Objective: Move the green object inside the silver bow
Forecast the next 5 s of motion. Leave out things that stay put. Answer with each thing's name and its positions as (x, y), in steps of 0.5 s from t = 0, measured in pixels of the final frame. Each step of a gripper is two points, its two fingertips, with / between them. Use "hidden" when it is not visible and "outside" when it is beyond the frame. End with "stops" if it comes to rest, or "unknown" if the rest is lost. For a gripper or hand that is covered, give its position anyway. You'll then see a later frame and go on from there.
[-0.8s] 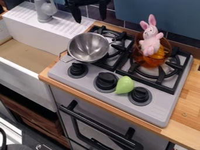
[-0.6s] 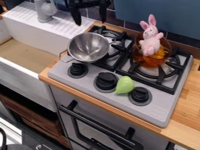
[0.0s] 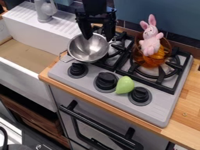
green toy pear: (125, 85) (125, 85) (125, 85) (125, 85) (125, 85) (124, 84) (126, 82) (121, 70) (108, 52) (92, 37) (92, 36)
black robot gripper: (88, 39)/(109, 41) (100, 48)/(117, 55) (108, 58)/(122, 71) (114, 68)/(127, 83) (117, 73)/(129, 88) (118, 75)/(129, 89) (121, 76)/(131, 88) (115, 66)/(126, 75) (102, 49)/(115, 55) (86, 36)/(100, 40) (85, 36)/(100, 39)

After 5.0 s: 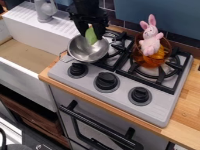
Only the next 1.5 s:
green toy pear: (92, 36) (92, 45) (94, 49) (95, 52)
black robot gripper: (85, 36)/(100, 39) (79, 39)/(98, 43) (78, 38)/(99, 42) (79, 37)/(100, 40)

